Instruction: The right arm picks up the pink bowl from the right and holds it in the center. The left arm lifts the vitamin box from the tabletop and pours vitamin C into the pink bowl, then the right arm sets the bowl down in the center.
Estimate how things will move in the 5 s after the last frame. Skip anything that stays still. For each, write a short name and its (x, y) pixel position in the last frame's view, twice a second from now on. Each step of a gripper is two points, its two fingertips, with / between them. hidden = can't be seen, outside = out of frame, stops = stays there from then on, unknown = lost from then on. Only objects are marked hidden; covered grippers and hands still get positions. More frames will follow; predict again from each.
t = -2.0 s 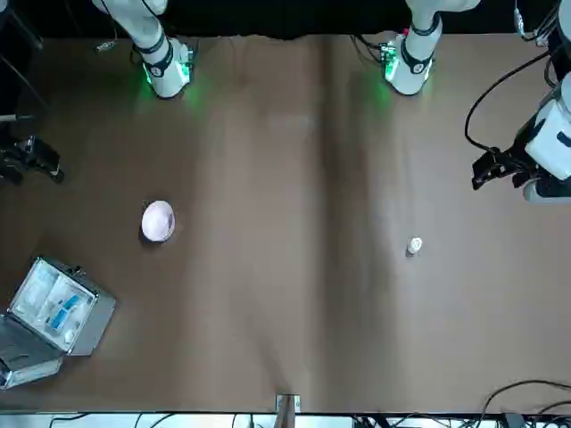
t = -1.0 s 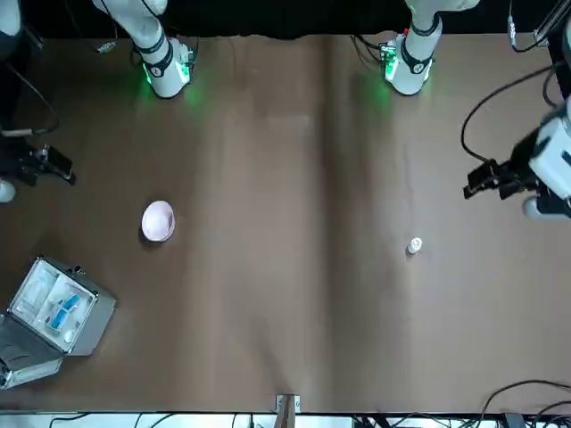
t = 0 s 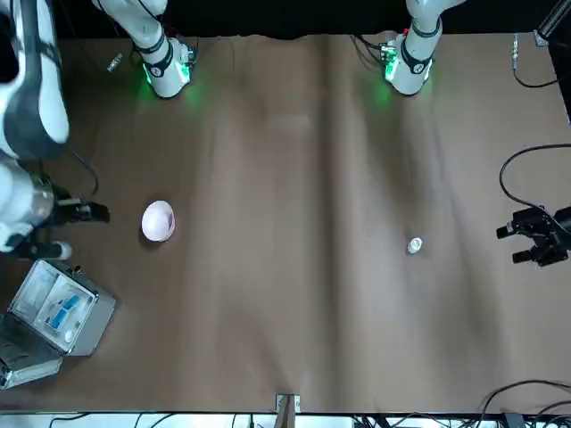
pink bowl: (158, 221) (158, 221) (158, 221) (158, 221) (158, 221) (158, 220) (158, 216) (164, 222) (195, 212) (224, 203) (224, 204)
left gripper: (109, 214)/(108, 219) (124, 233)/(123, 237) (140, 232)/(139, 235) (149, 222)/(147, 225) (149, 220)/(146, 222) (149, 217)/(145, 219) (148, 218)/(144, 219) (152, 224)/(148, 226) (183, 211)/(179, 213) (212, 200)/(208, 202) (212, 201)/(208, 203)
right gripper: (498, 235)/(513, 259) (486, 238)/(494, 273) (461, 218)/(462, 255) (442, 219)/(443, 255) (432, 224)/(434, 258) (422, 229)/(422, 264) (416, 232)/(416, 263) (411, 236)/(412, 258) (410, 238)/(410, 256) (409, 240)/(408, 254) (400, 243)/(398, 258)

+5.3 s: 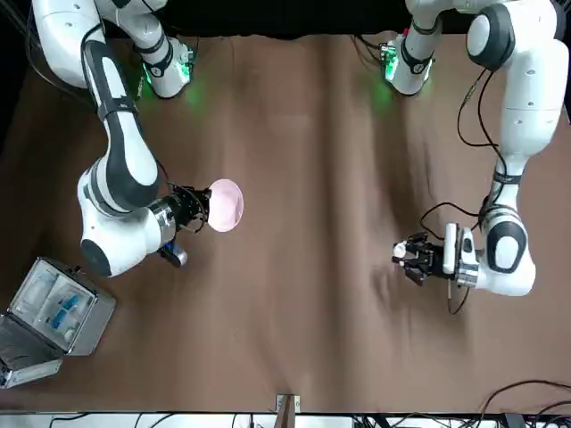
pink bowl: (224, 205) (241, 196) (270, 205) (289, 212) (303, 216) (306, 210) (306, 208) (306, 210) stops
small white vitamin bottle: (400, 251) (367, 261) (336, 253) (323, 248) (319, 245) (323, 245) (319, 236) (321, 229) (318, 227) (316, 232) (313, 233)
left gripper: (212, 202)/(208, 203) (228, 194)/(224, 196) (259, 200)/(255, 202) (280, 204)/(276, 206) (296, 207)/(291, 209) (298, 201)/(294, 203) (298, 200)/(294, 202) (298, 201)/(293, 203) stops
right gripper: (395, 245)/(393, 259) (362, 254)/(361, 270) (332, 249)/(329, 263) (320, 245)/(317, 259) (317, 244)/(312, 256) (321, 243)/(316, 256) (317, 235)/(311, 246) (319, 227)/(313, 238) (319, 226)/(310, 237) (316, 228)/(308, 237) (315, 230)/(306, 237)

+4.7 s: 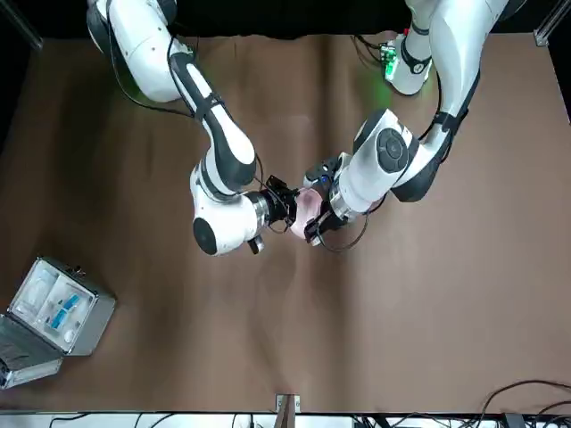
right gripper: (315, 229)/(307, 237) (315, 231)/(305, 236) (316, 232)/(303, 236) (318, 234)/(305, 237) (319, 234)/(306, 236) (317, 229)/(304, 231) (316, 228)/(302, 231) stops

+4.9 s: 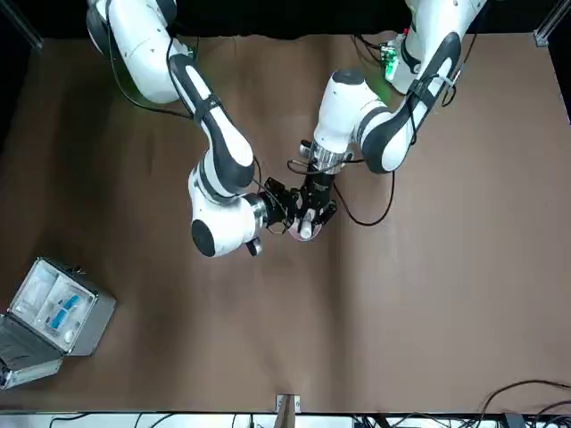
pink bowl: (304, 216) (304, 216) (304, 216) (304, 216) (304, 216) (304, 216) (304, 216) (303, 217) (294, 218) (279, 223) (282, 232)
small white vitamin bottle: (307, 226) (307, 226) (307, 225) (310, 226) (318, 232) (318, 228) (327, 230) (344, 236) (374, 249) (406, 255) (412, 254)
left gripper: (296, 207)/(292, 209) (296, 207)/(292, 209) (296, 207)/(292, 209) (296, 207)/(292, 209) (296, 207)/(292, 209) (296, 207)/(292, 209) (296, 207)/(291, 209) (294, 208)/(290, 210) (285, 210)/(280, 212) (269, 218)/(265, 220) (272, 228)/(268, 230)
right gripper: (313, 228)/(300, 228) (313, 228)/(300, 228) (313, 228)/(300, 228) (316, 228)/(303, 229) (325, 233)/(311, 235) (323, 227)/(312, 233) (331, 227)/(322, 237) (345, 231)/(340, 246) (371, 241)/(369, 260) (400, 247)/(400, 265) (407, 247)/(407, 263)

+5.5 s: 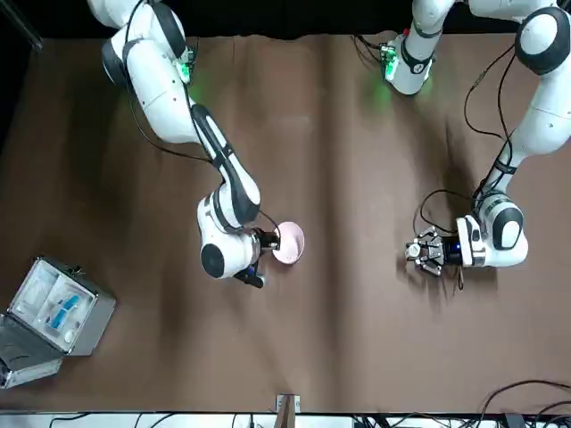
left gripper: (280, 239)/(276, 241) (281, 238)/(277, 241) (282, 237)/(278, 242) (270, 237)/(266, 244) (214, 244)/(211, 251) (147, 230)/(146, 237) (92, 213)/(90, 219) (62, 191)/(59, 197) (53, 175)/(50, 182) (50, 161)/(47, 168) (53, 157)/(50, 164)
right gripper: (408, 245)/(408, 259) (407, 244)/(407, 259) (406, 244)/(406, 259) (408, 241)/(412, 272) (425, 243)/(429, 277) (417, 240)/(414, 272) (403, 238)/(392, 266) (401, 236)/(390, 266) (394, 224)/(391, 264) (389, 219)/(395, 263) (391, 221)/(408, 262)

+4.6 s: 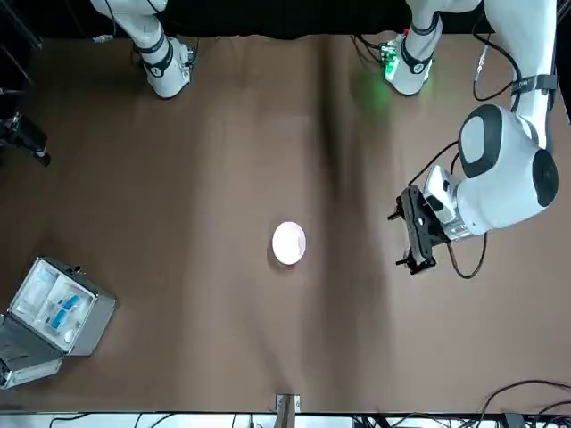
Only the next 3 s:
right gripper: (388, 218)/(396, 263) (391, 222)/(411, 261) (395, 229)/(424, 256) (409, 235)/(441, 251) (435, 220)/(469, 230) (451, 202)/(488, 203) (476, 192)/(517, 190)

